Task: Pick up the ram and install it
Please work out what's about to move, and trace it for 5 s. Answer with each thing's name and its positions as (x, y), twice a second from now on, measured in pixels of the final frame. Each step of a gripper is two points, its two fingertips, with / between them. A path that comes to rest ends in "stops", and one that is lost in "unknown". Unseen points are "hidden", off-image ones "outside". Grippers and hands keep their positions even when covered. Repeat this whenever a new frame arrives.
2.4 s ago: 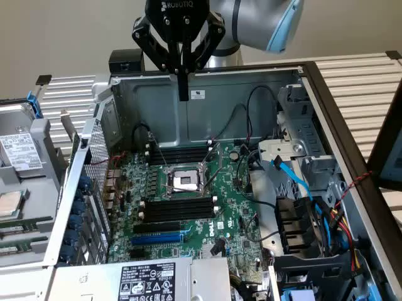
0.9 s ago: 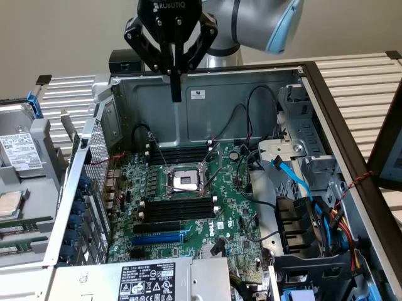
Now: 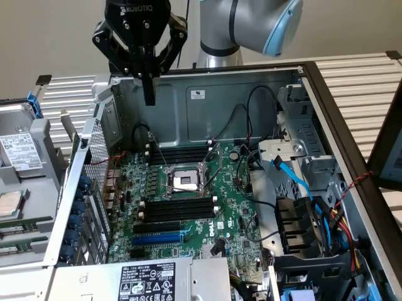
black Robotiq gripper: (148, 105)/(153, 105) (133, 107)/(138, 107) (117, 109)/(122, 109) (102, 112)/(107, 111) (86, 114)/(91, 113) (70, 115)/(75, 115) (54, 117)/(59, 117) (38, 119)/(44, 119) (23, 122)/(28, 122) (9, 124)/(13, 124) (0, 126)/(3, 125)

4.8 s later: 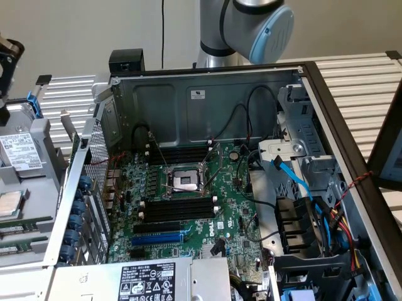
black Robotiq gripper: (0, 126)/(3, 125) outside outside outside outside outside outside outside outside (0, 148)/(0, 144) (0, 150)/(1, 146)

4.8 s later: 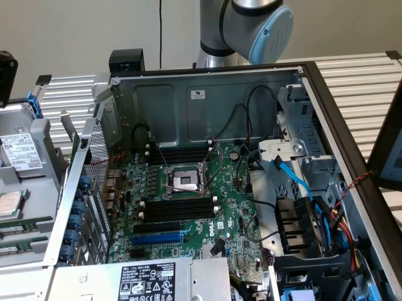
black Robotiq gripper: (0, 149)/(1, 145) (0, 152)/(1, 147) (0, 155)/(2, 149) (0, 159)/(3, 151) (0, 165)/(4, 156) (0, 171)/(4, 162) (0, 177)/(3, 167) (0, 182)/(1, 172) (0, 187)/(1, 176) (0, 192)/(2, 181) (0, 196)/(4, 185)

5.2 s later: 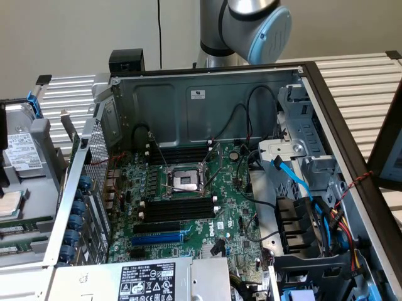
black Robotiq gripper: (0, 198)/(4, 187) (2, 204)/(7, 192) (4, 210)/(9, 197) (6, 215)/(12, 202) (8, 221)/(14, 207) (10, 226)/(15, 211) (11, 231)/(16, 216) (13, 238)/(18, 222) (15, 242)/(19, 227) (16, 246)/(20, 231) (17, 248)/(21, 235)

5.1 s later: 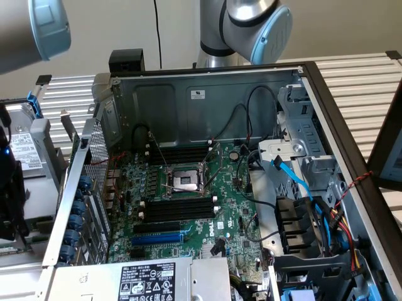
green RAM stick: (15, 247) (15, 247) (15, 247) (15, 247) (15, 247) (15, 247) (14, 244) (12, 237) (9, 230) (7, 222) (6, 209)
black Robotiq gripper: (18, 249)/(21, 235) (18, 248)/(21, 239) (19, 247)/(21, 242) (19, 247)/(21, 243) (20, 247)/(21, 244) (20, 248)/(21, 244) (18, 245)/(19, 242) (14, 238)/(14, 234) (9, 230)/(10, 227) (5, 224)/(6, 221) outside

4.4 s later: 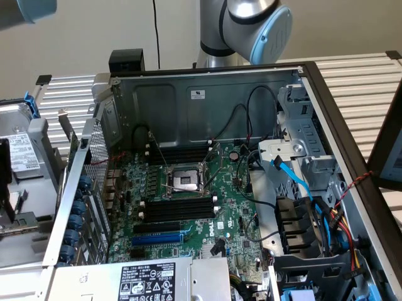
green RAM stick: (8, 224) (6, 212) (4, 199) (3, 187) (1, 174) hidden hidden hidden hidden (2, 125) (5, 123)

